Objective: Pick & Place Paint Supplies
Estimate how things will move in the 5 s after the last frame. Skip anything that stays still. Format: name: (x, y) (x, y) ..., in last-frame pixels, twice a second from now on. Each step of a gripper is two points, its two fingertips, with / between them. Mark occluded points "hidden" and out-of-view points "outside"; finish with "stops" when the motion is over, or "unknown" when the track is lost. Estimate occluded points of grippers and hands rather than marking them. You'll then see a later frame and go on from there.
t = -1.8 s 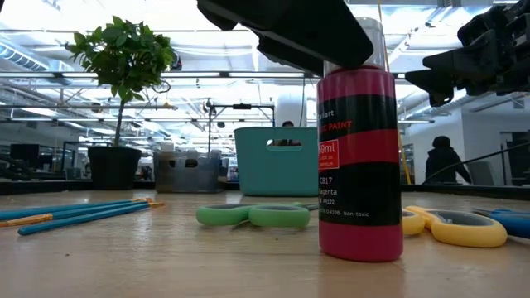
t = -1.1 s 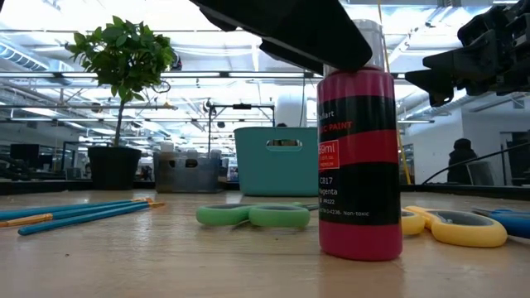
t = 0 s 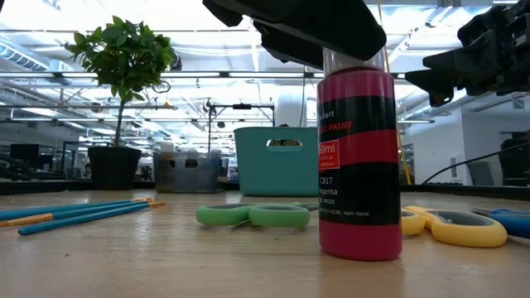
robot's left gripper: (381, 70)/(382, 42) (379, 72)/(384, 40) (365, 85)/(369, 55) (369, 82)/(367, 57) (369, 82)/(368, 58) (369, 82)/(368, 58) (369, 82)/(368, 58) (369, 82)/(368, 59) (369, 82)/(368, 59) (370, 82)/(369, 59) (371, 76)/(371, 62)

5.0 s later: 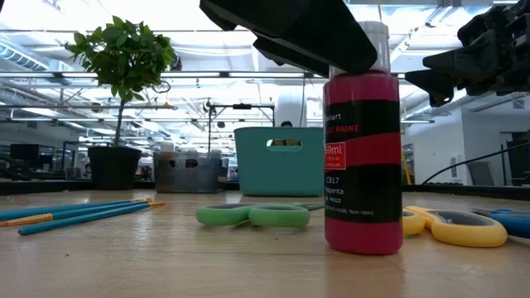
magenta paint bottle: (362, 139) (360, 139) (366, 115) (364, 66) (339, 6) (285, 2) (244, 8) (226, 39) (217, 101) (213, 139) (212, 148)
robot's left gripper: (371, 76)/(371, 62) (370, 79)/(370, 64) (370, 79)/(370, 64) (360, 6)/outside outside outside outside (227, 21)/(233, 17) (210, 93)/(218, 90) (210, 129)/(217, 127) (202, 138)/(210, 137)

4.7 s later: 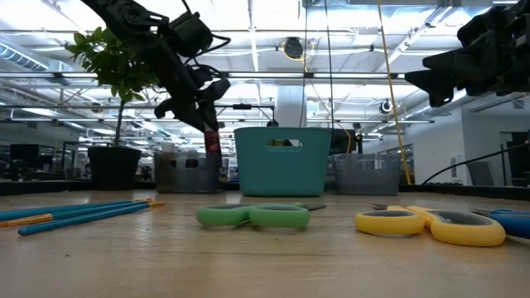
magenta paint bottle: (213, 145) (212, 151) (210, 156) (211, 163) (214, 168) stops
robot's left gripper: (209, 132)/(217, 131) (201, 139)/(209, 137) (199, 147)/(208, 145) (209, 144)/(217, 143) (210, 157)/(219, 157) (208, 154)/(221, 153) (205, 148)/(220, 147) (208, 119)/(223, 114) (220, 83)/(228, 64) (173, 93)/(172, 60) (127, 188)/(148, 186)

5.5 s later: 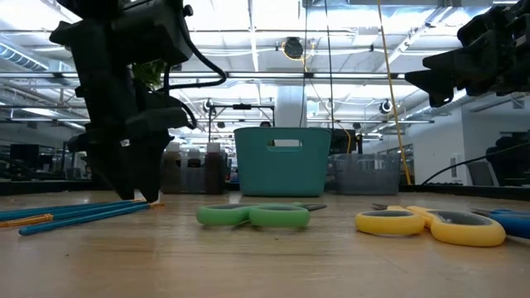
blue paintbrush: (68, 209) (69, 209) (70, 209) (71, 207) (71, 205) (72, 204) (113, 183) (219, 114) (268, 97) (280, 113) hidden
blue paintbrush: (75, 205) (75, 205) (75, 205) (85, 202) (96, 199) (106, 196) (150, 194) (161, 193) stops
blue paintbrush: (54, 208) (54, 208) (54, 208) (51, 207) (48, 207) (46, 207) (15, 201) stops
robot's left gripper: (133, 204)/(155, 204) (137, 203)/(149, 204) (144, 203)/(153, 202) (144, 203)/(153, 202) (144, 203)/(150, 202) (158, 197)/(158, 197) (188, 178)/(188, 178) (266, 88)/(266, 88) (281, 56)/(281, 56) (284, 100)/(285, 99) (282, 109)/(286, 107)

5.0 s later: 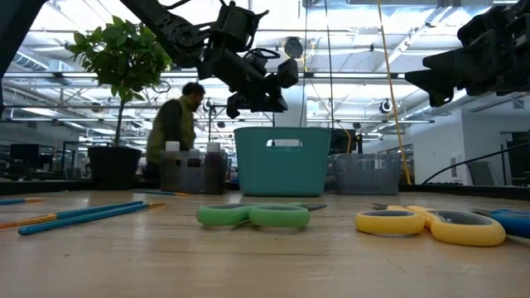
magenta paint bottle: (214, 168) (214, 168) (214, 168) (214, 168) (214, 168) (214, 168) (215, 168) (221, 168) (226, 169) stops
gray bin with paint bottles: (193, 172) (193, 172) (193, 172) (193, 172) (193, 172) (193, 172) (196, 172) (203, 173) (208, 173) stops
blue paintbrush: (161, 193) (161, 193) (161, 193) (161, 193) (161, 193) (161, 193) (162, 193) (165, 193) (164, 194) (157, 194) (150, 194)
robot's left gripper: (282, 109)/(286, 107) (281, 78)/(292, 73) (224, 109)/(225, 109) (196, 164)/(194, 168) (189, 177)/(187, 181) (184, 185)/(181, 191) (179, 191)/(177, 197) (172, 197)/(168, 201) (168, 200)/(167, 200) (163, 196)/(163, 196) (182, 183)/(177, 186)

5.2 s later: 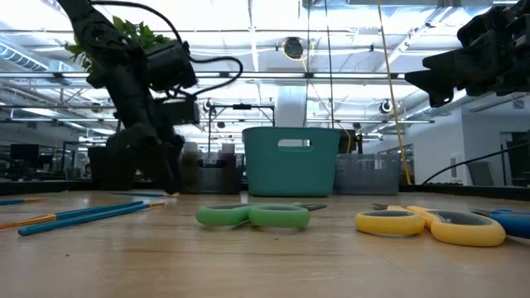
blue paintbrush: (147, 195) (150, 195) (163, 196) (181, 196) (199, 196) (204, 196) (204, 196) (206, 197) (207, 188) (233, 147) (265, 98)
robot's left gripper: (182, 191)/(175, 194) (176, 205)/(173, 207) (182, 199)/(182, 199) (214, 149)/(214, 149) (244, 77)/(244, 77) (212, 140)/(213, 138) (202, 197)/(201, 201) (194, 212)/(193, 212) (204, 199)/(204, 199) (244, 105)/(244, 105) (262, 61)/(262, 61)

